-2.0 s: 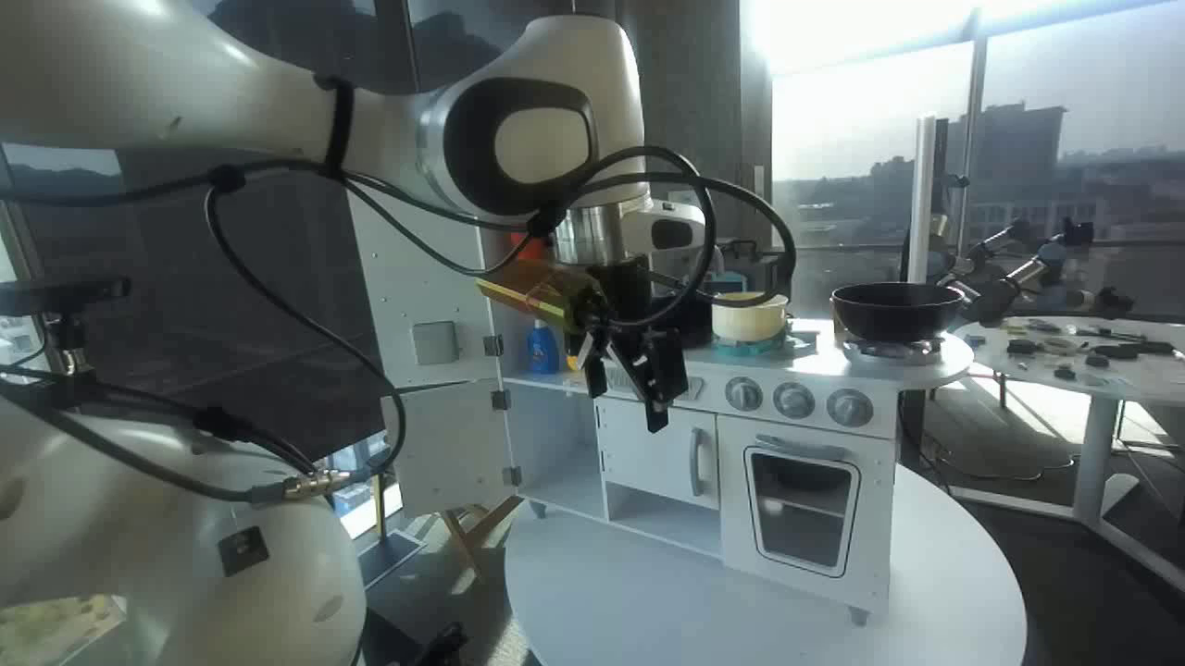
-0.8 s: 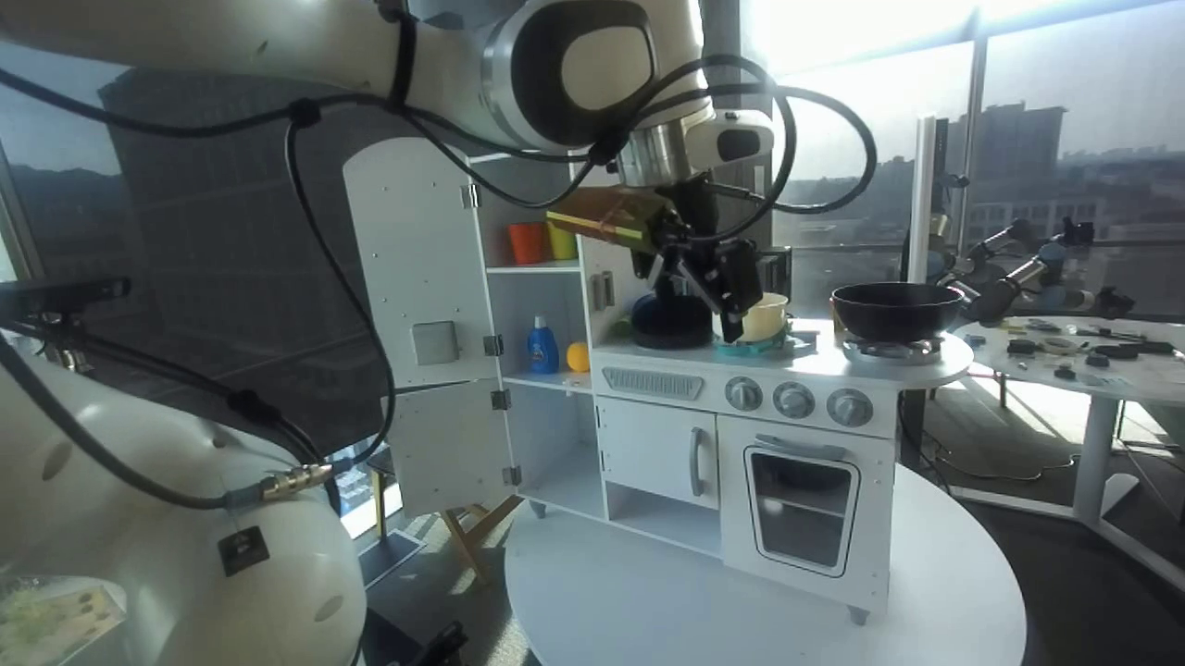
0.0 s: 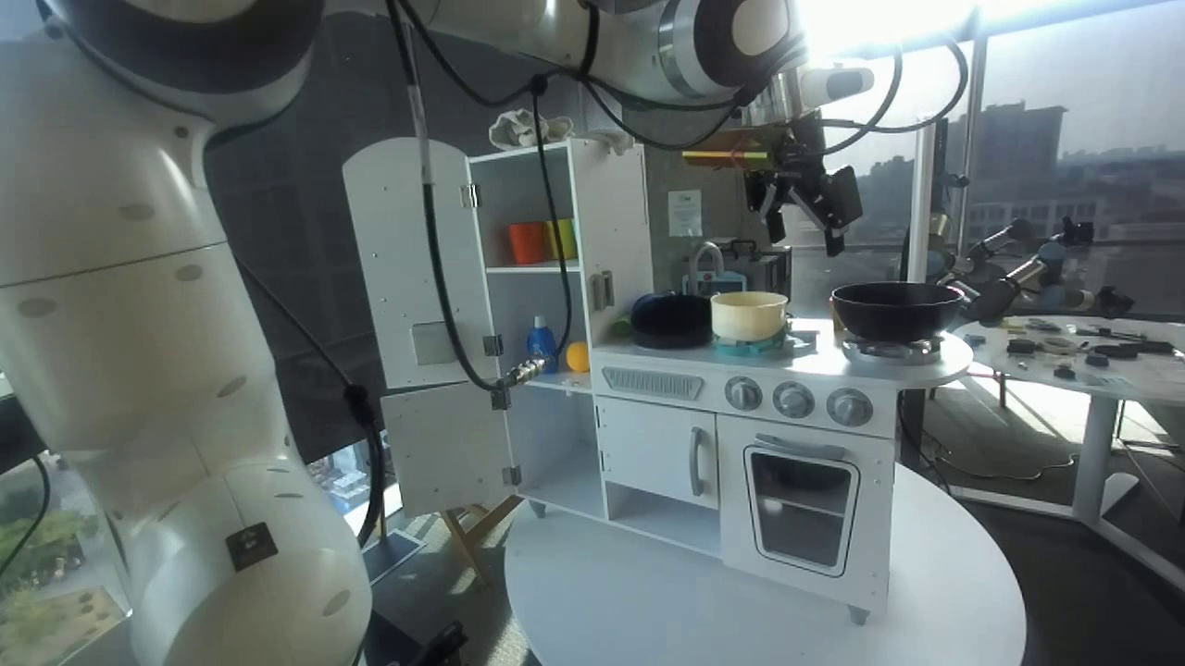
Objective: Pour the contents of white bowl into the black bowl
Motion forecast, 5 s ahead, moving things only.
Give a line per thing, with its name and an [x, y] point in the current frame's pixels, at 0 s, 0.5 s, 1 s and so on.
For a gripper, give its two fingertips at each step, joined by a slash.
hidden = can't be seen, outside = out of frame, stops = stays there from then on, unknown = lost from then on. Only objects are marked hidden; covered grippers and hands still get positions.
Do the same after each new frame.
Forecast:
large black bowl: [896, 313] [896, 313] [896, 313] [896, 313] [896, 313] [895, 313] [889, 312] [851, 309] [849, 286] [849, 261] [850, 237]
gripper: [838, 253]/[782, 243] [871, 253]/[823, 237] [898, 282]/[855, 263] [891, 310]/[856, 290] [892, 329]/[861, 307] [891, 324]/[864, 301] [881, 338]/[871, 329] [873, 326]/[872, 325] [888, 316]/[886, 315] [903, 274]/[901, 274] [887, 233]/[885, 233]

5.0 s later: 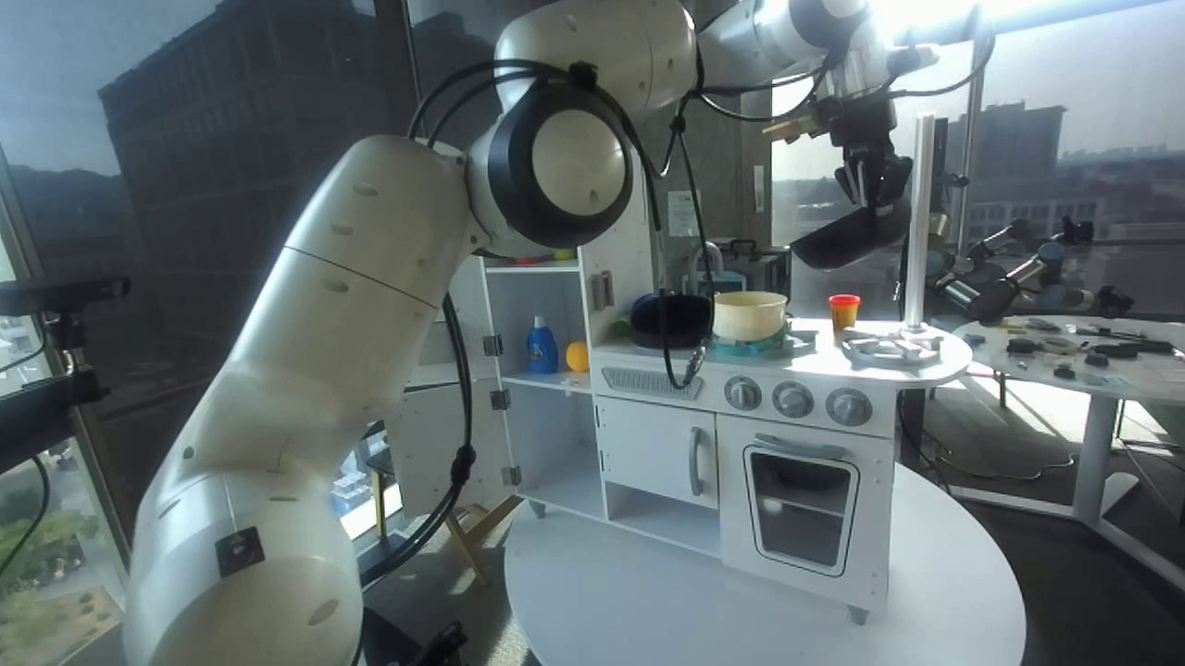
large black bowl: [850, 237] [845, 238] [841, 239] [832, 247] [840, 247] [849, 252] [850, 262] [861, 273] [871, 281] [884, 294] [880, 307]
gripper: [887, 233]/[885, 233] [874, 228]/[871, 228] [878, 222]/[876, 223] [873, 224]/[870, 225] [875, 230]/[872, 231] [898, 241]/[896, 241] [885, 264]/[881, 264] [901, 284]/[898, 283] [899, 295]/[897, 294] [910, 313]/[908, 311] [902, 322]/[898, 317]

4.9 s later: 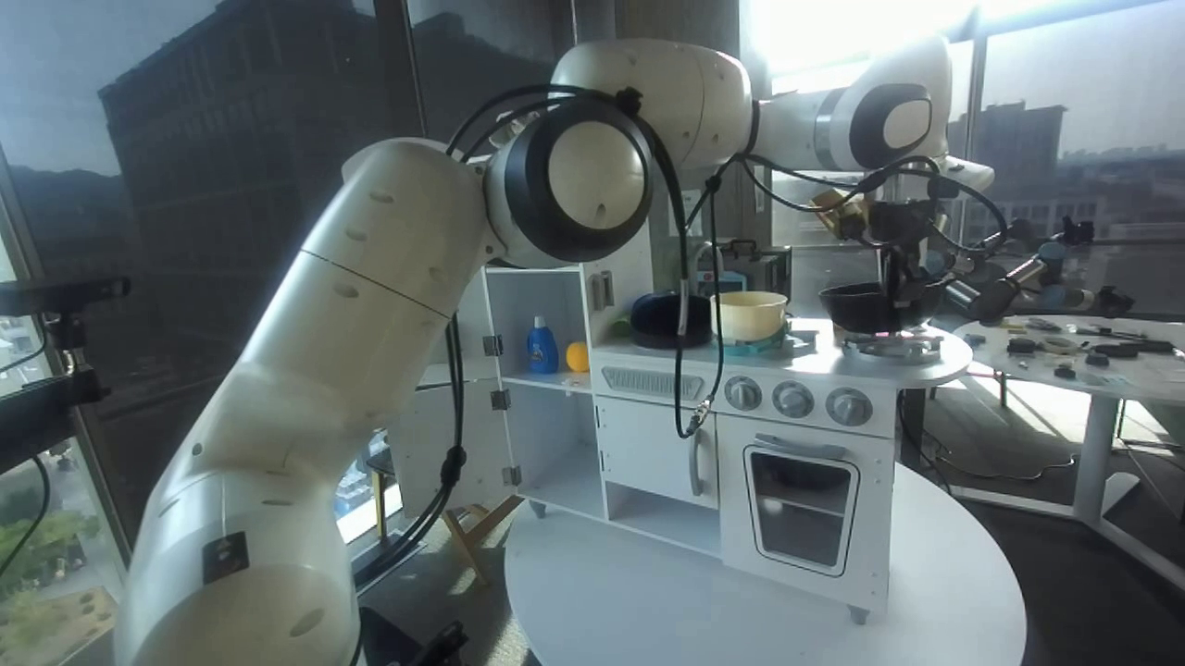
cream white bowl: [748, 316] [748, 316] [748, 316] [748, 316] [748, 316] [746, 316] [741, 316] [736, 314] [748, 303] [745, 288] [743, 272]
small green and orange toy pieces: hidden hidden hidden hidden hidden hidden hidden hidden [742, 303] [741, 290] [739, 276]
gripper: [901, 322]/[899, 319] [901, 317]/[886, 300] [881, 290]/[855, 269] [824, 280]/[796, 260] [779, 323]/[753, 301] [760, 337]/[739, 320] [747, 328]/[742, 324] [753, 328]/[751, 326] [772, 314]/[769, 312] [776, 294]/[773, 293] [766, 275]/[764, 275]

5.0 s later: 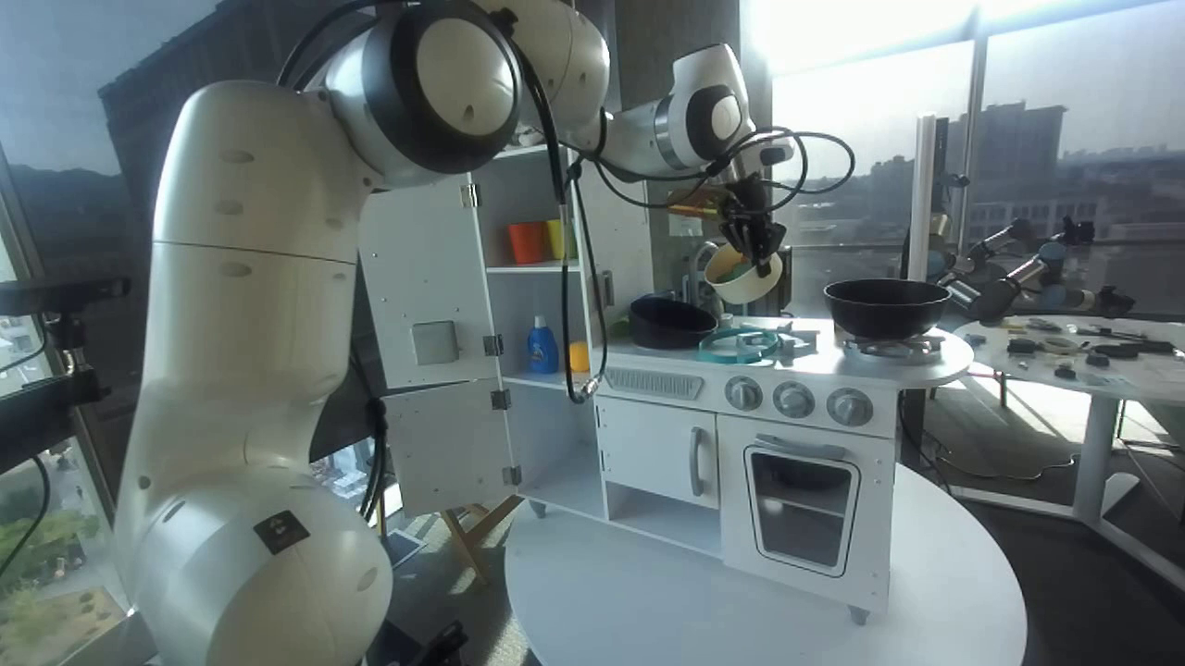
cream white bowl: [743, 272] [731, 274] [719, 276] [707, 277] [707, 269] [709, 267] [704, 269] [702, 268] [703, 263] [706, 255] [709, 247]
small green and orange toy pieces: [739, 276] [727, 279] [715, 283] [704, 286] [702, 281] [702, 280] [698, 284] [697, 296] [698, 317] [689, 331] [685, 332]
gripper: [766, 275]/[764, 275] [750, 270]/[748, 270] [741, 273]/[738, 272] [731, 275]/[728, 275] [726, 260]/[723, 260] [733, 258]/[730, 259] [727, 258]/[725, 259] [720, 256]/[717, 257] [719, 250]/[717, 251] [726, 244]/[724, 245] [727, 234]/[724, 235]

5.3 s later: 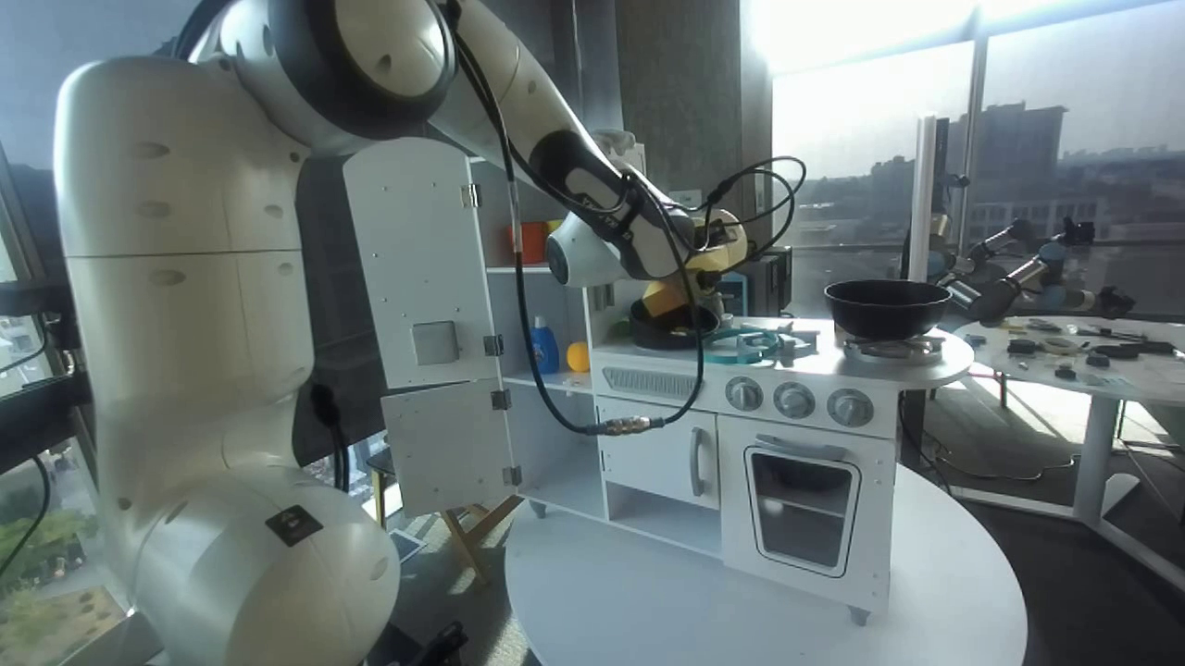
cream white bowl: [711, 242] [734, 235] [738, 229] [736, 225] [735, 220] [742, 239] [749, 257] [759, 273] [765, 289] [766, 305] [770, 310]
gripper: [731, 236]/[729, 237] [760, 233]/[758, 233] [778, 289]/[775, 289] [755, 283]/[753, 283] [756, 219]/[754, 218] [757, 233]/[754, 233] [770, 261]/[768, 261] [783, 276]/[781, 276] [787, 296]/[785, 295] [788, 308]/[786, 308] [793, 311]/[780, 307]

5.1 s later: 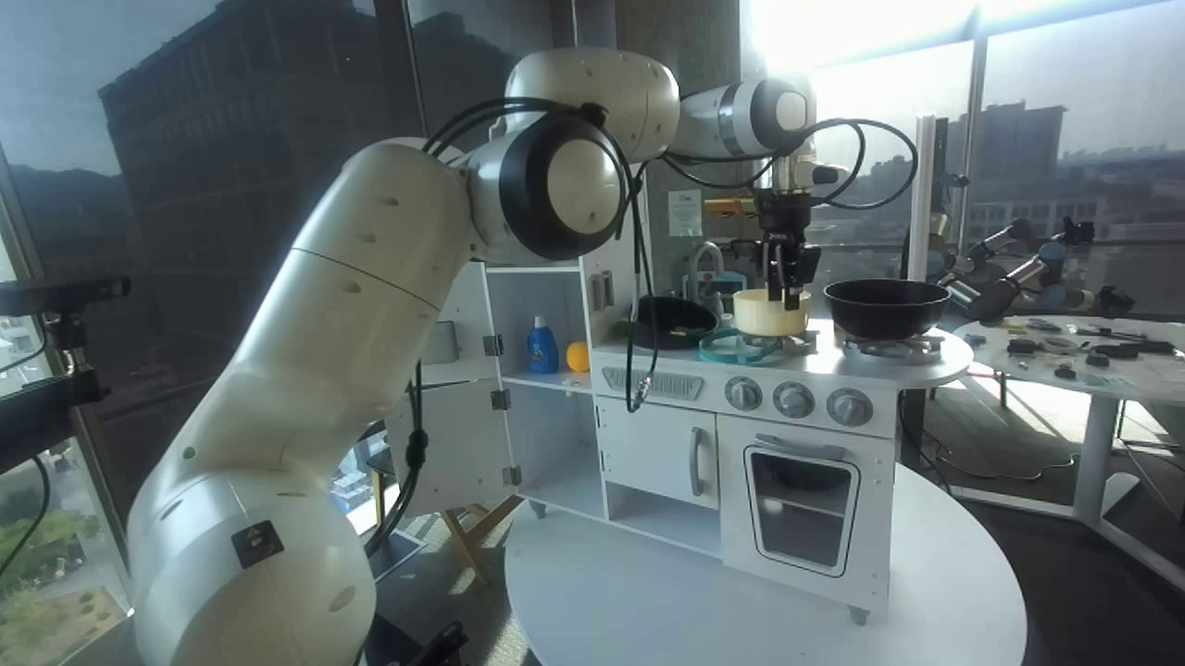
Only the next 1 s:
gripper: [794, 310]/[778, 306] [800, 298]/[766, 291] [778, 281]/[745, 273]

